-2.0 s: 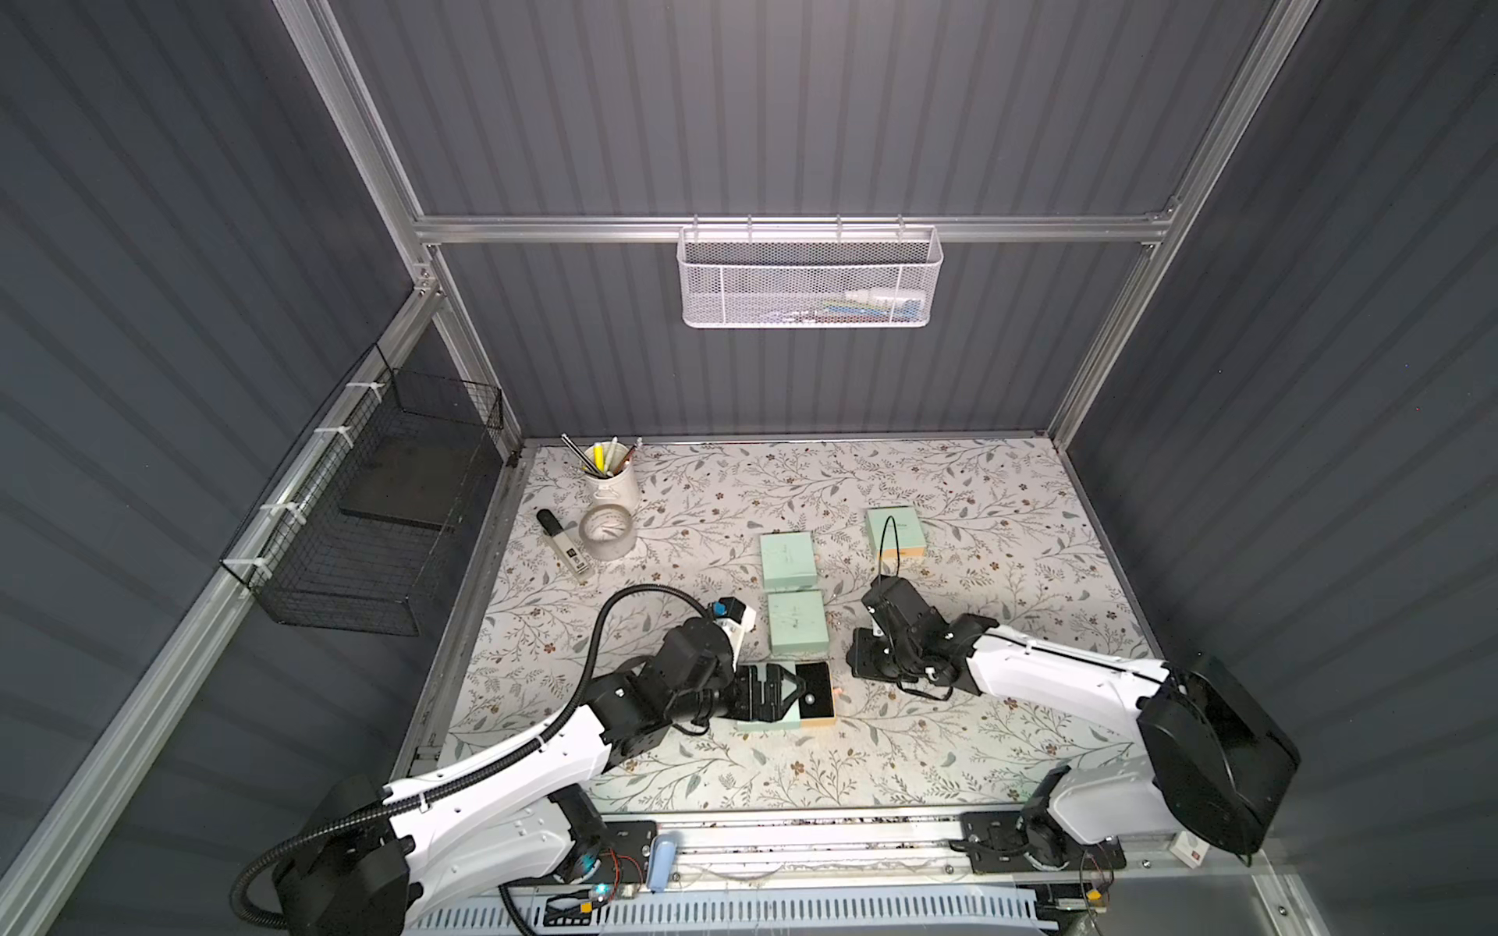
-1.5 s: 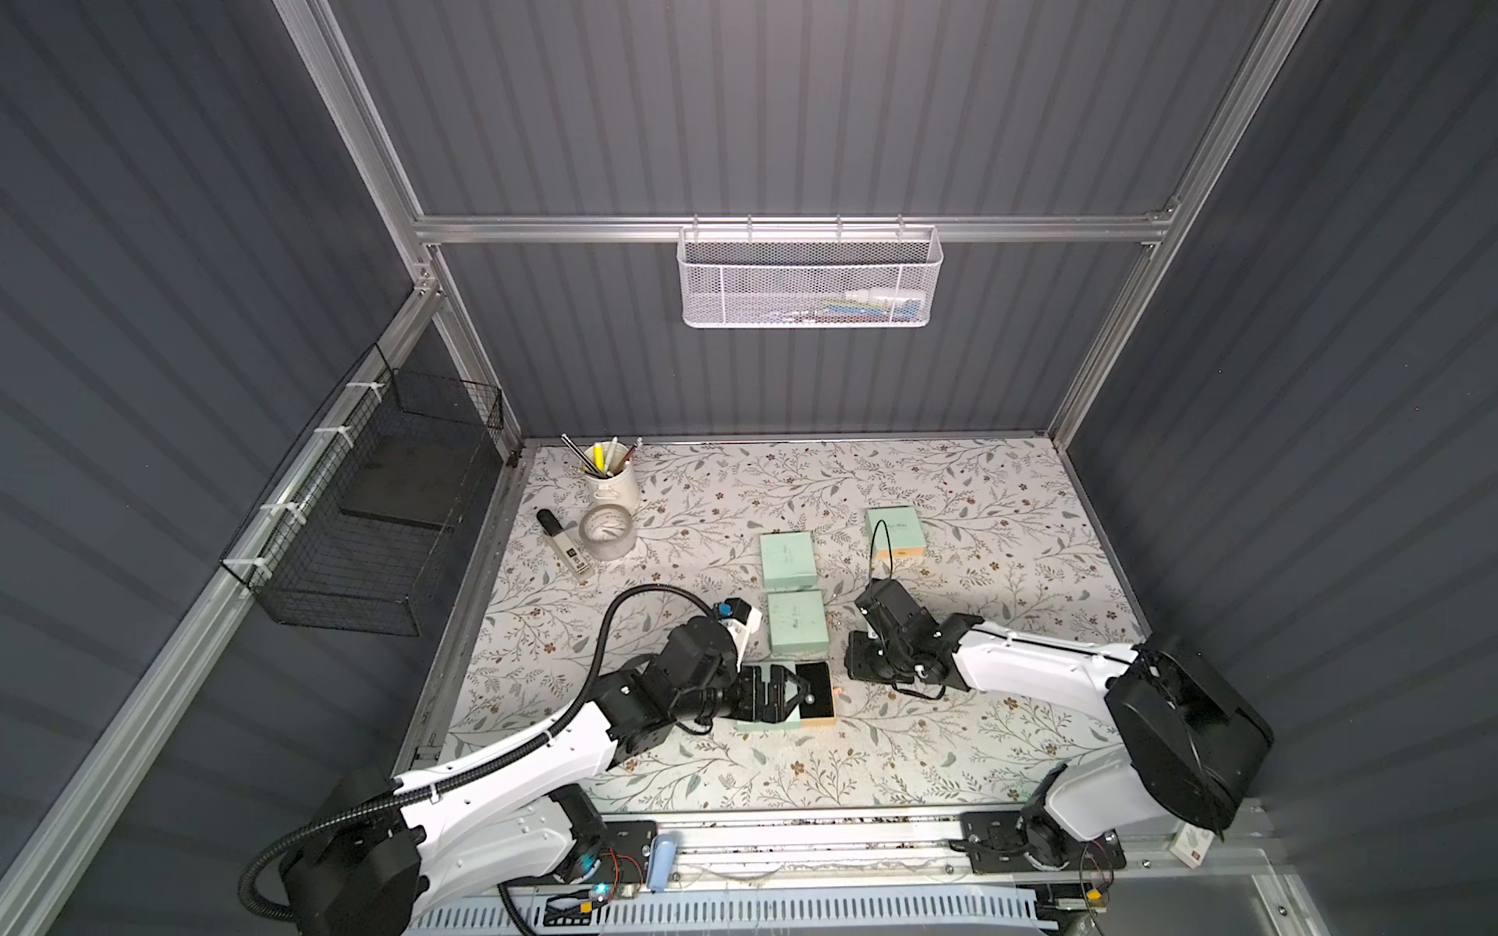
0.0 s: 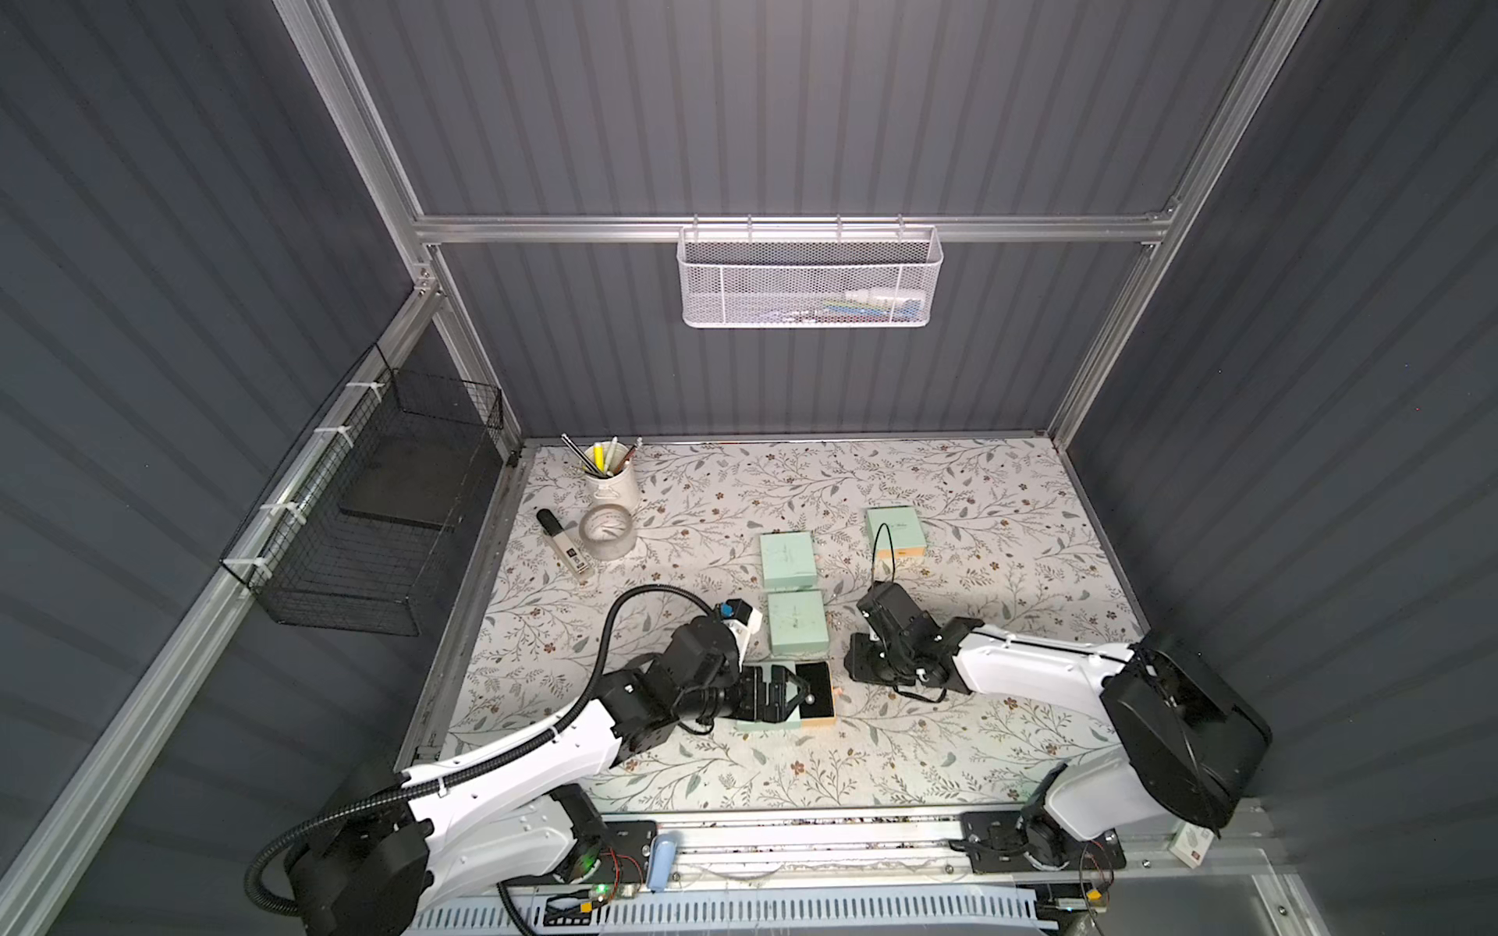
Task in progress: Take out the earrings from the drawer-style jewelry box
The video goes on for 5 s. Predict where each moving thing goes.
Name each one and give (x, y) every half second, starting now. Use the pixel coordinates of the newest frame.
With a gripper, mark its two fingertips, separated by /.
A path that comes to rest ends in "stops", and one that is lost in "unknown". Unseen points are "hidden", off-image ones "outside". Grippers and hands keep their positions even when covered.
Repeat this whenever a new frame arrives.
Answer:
right gripper: (845, 662)/(847, 669) (831, 665)/(833, 672) (810, 683)/(812, 690) (803, 690)/(806, 696) (803, 698)/(807, 703) (805, 705)/(809, 709) (804, 705)/(808, 710) (806, 697)/(810, 702) (812, 685)/(815, 691) (833, 686)/(835, 692) (853, 695)/(855, 700)

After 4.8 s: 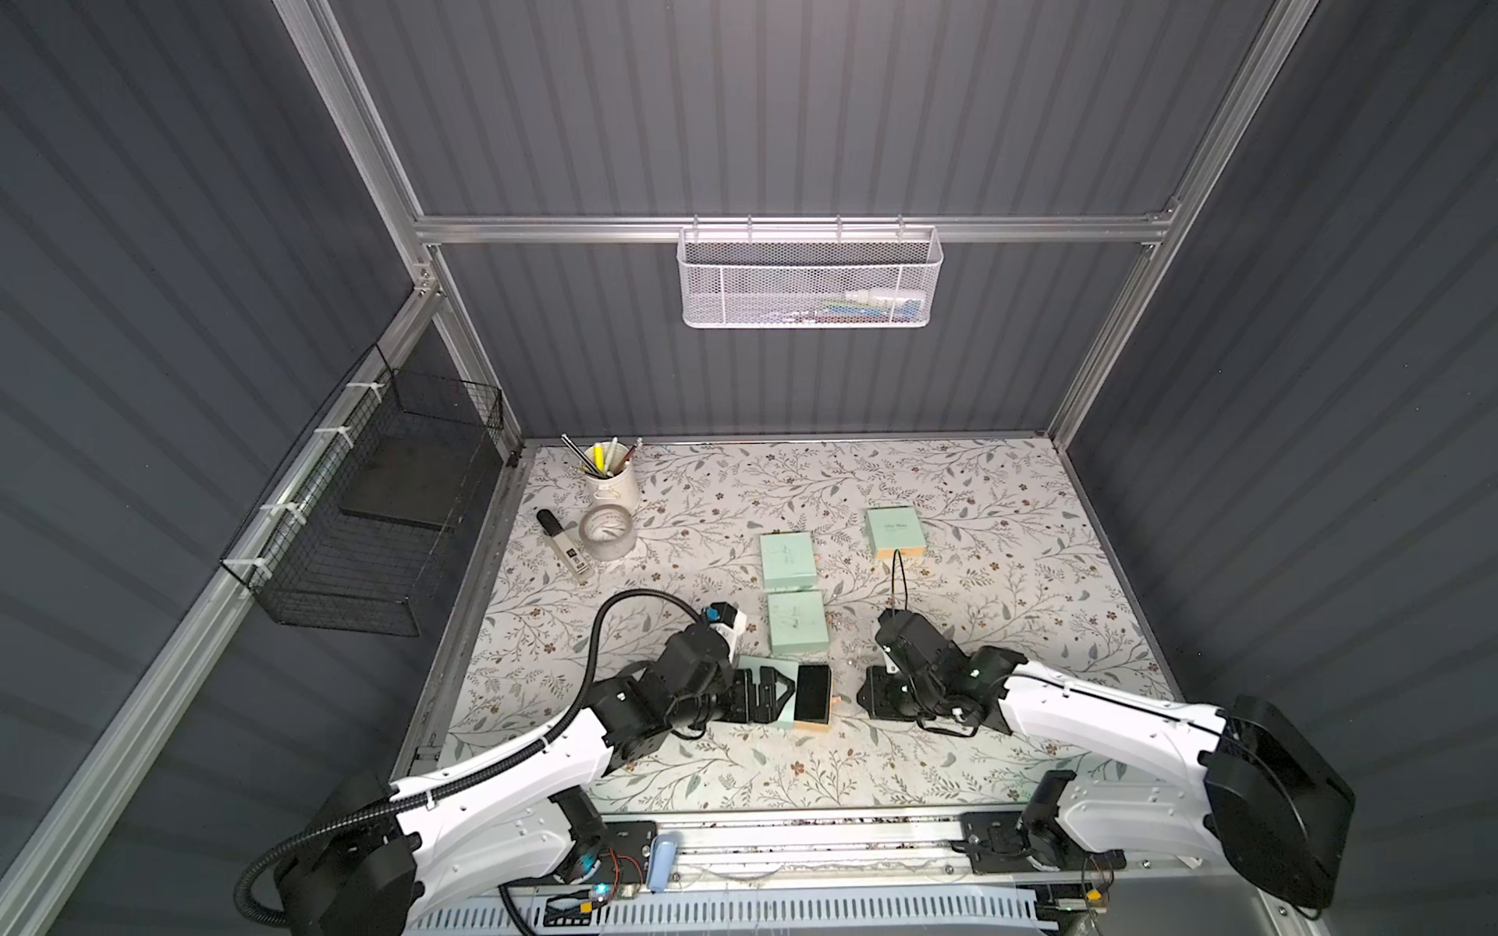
right gripper: (857, 695)/(859, 700) (847, 695)/(850, 700) (850, 696)/(852, 704) (851, 693)/(853, 700) (852, 690)/(854, 697) (832, 675)/(834, 682) (816, 676)/(819, 683) (813, 679)/(815, 686) (811, 681)/(813, 688) (809, 688)/(812, 694) (808, 697)/(812, 701)

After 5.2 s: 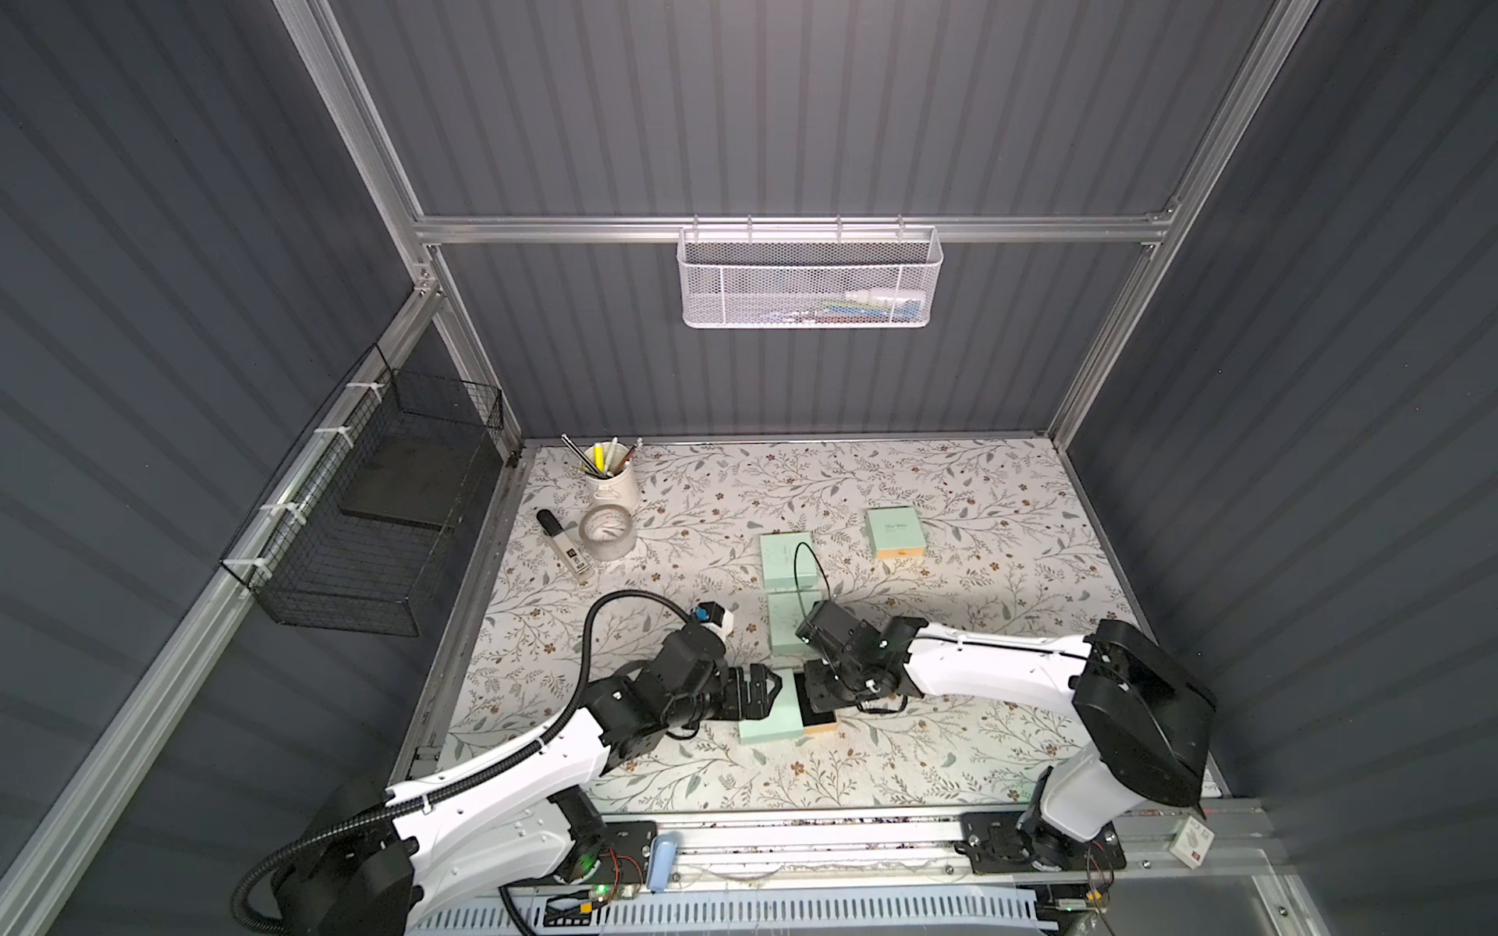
left gripper: (782, 686)/(782, 679) (779, 690)/(779, 683) (788, 695)/(788, 688) (793, 696)/(793, 689) (797, 694)/(796, 687) (798, 693)/(796, 686) (798, 695)/(796, 687) (802, 699)/(799, 690) (812, 705)/(808, 689) (822, 710)/(817, 688) (827, 711)/(822, 691)

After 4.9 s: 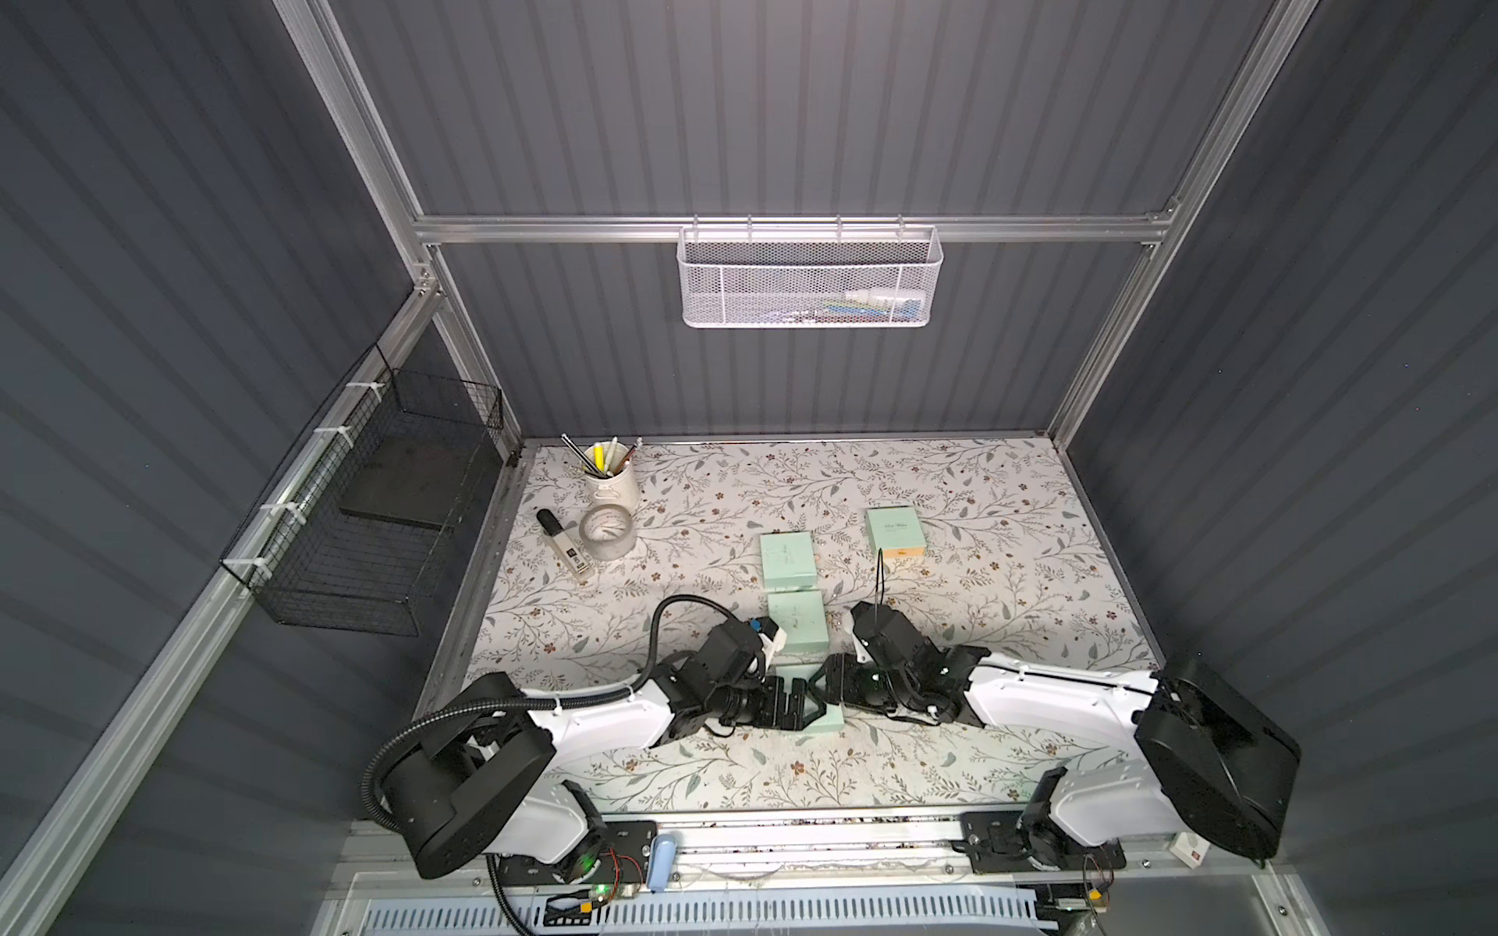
mint green drawer jewelry box: (896, 534) (896, 534) (896, 534) (896, 534) (896, 534) (896, 534) (896, 534) (893, 531) (875, 517) (861, 505) (861, 505)
left gripper: (826, 711)/(822, 690) (829, 711)/(824, 693) (817, 707)/(814, 697) (810, 674)/(810, 665) (847, 611)/(850, 601) (859, 550)/(861, 538) (839, 542)/(844, 532) (836, 547)/(838, 537) (827, 543)/(826, 531) (818, 530)/(815, 516) (818, 505)/(814, 490)
right gripper: (810, 679)/(812, 686) (812, 679)/(814, 686) (817, 674)/(819, 681) (840, 608)/(843, 615) (910, 526)/(922, 545) (901, 517)/(936, 557) (895, 521)/(930, 565) (886, 515)/(919, 559) (868, 494)/(904, 534) (857, 477)/(895, 512) (860, 482)/(897, 515)

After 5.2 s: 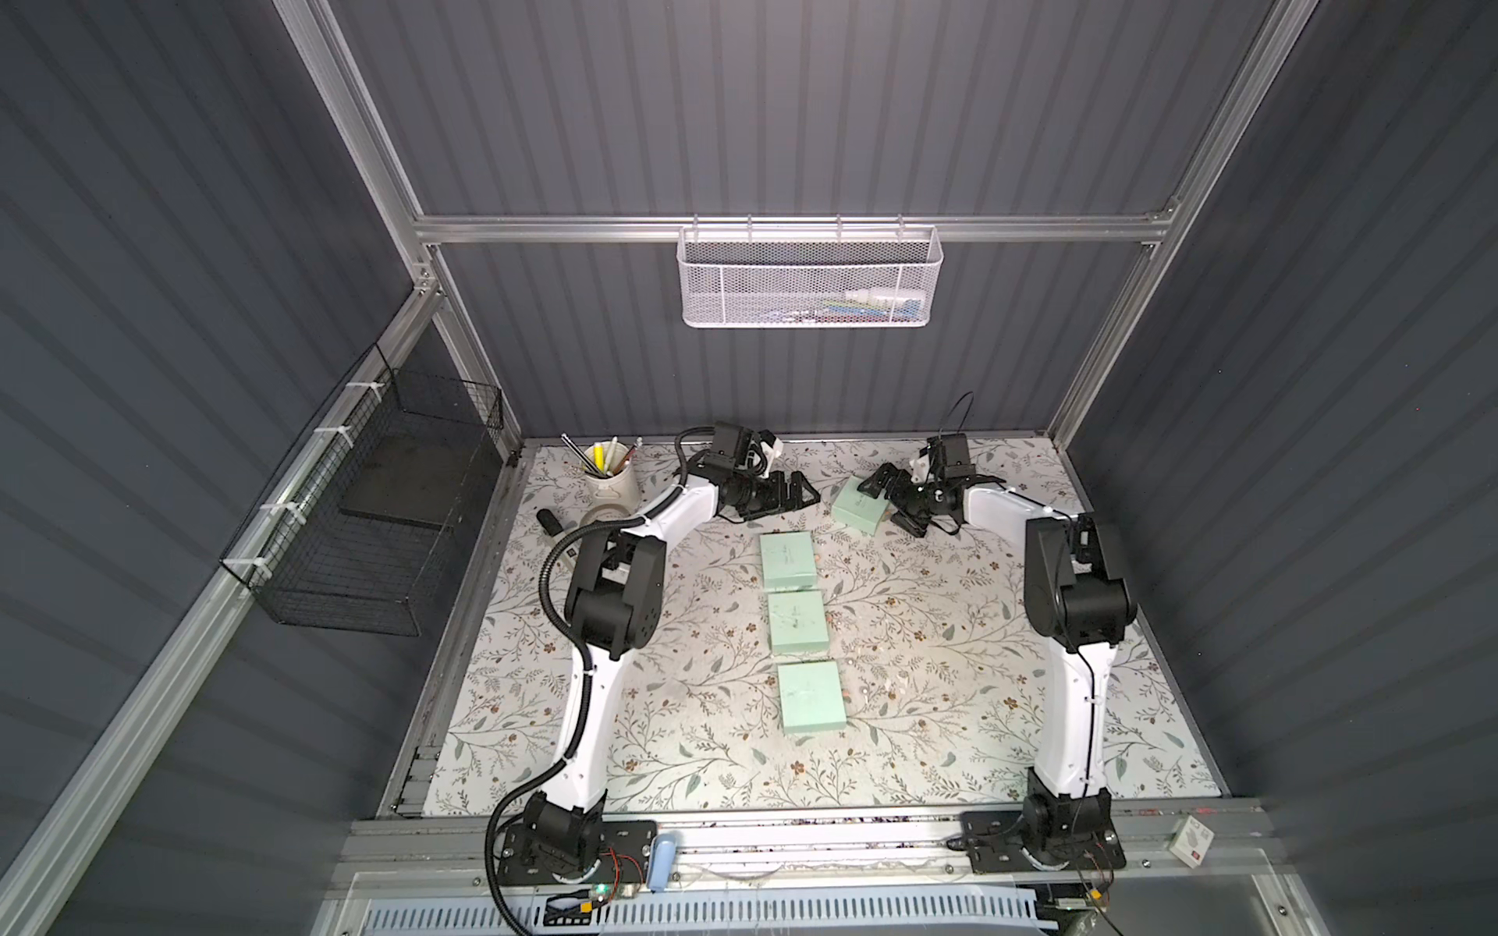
mint green drawer jewelry box: (861, 505) (847, 498) (827, 497) (807, 496) (779, 501) stops
left gripper: (819, 501)/(814, 487) (822, 501)/(817, 487) (815, 500)/(812, 486) (809, 499)/(806, 485) (786, 503)/(784, 489) (775, 505)/(770, 491) (768, 502)/(776, 485) (764, 498)/(787, 477) stops
right gripper: (857, 487)/(894, 519) (840, 470)/(875, 503) (820, 467)/(855, 498) (800, 464)/(835, 492) (772, 470)/(808, 494) (786, 476)/(821, 502) (793, 481)/(818, 500) (798, 486)/(810, 496) stops

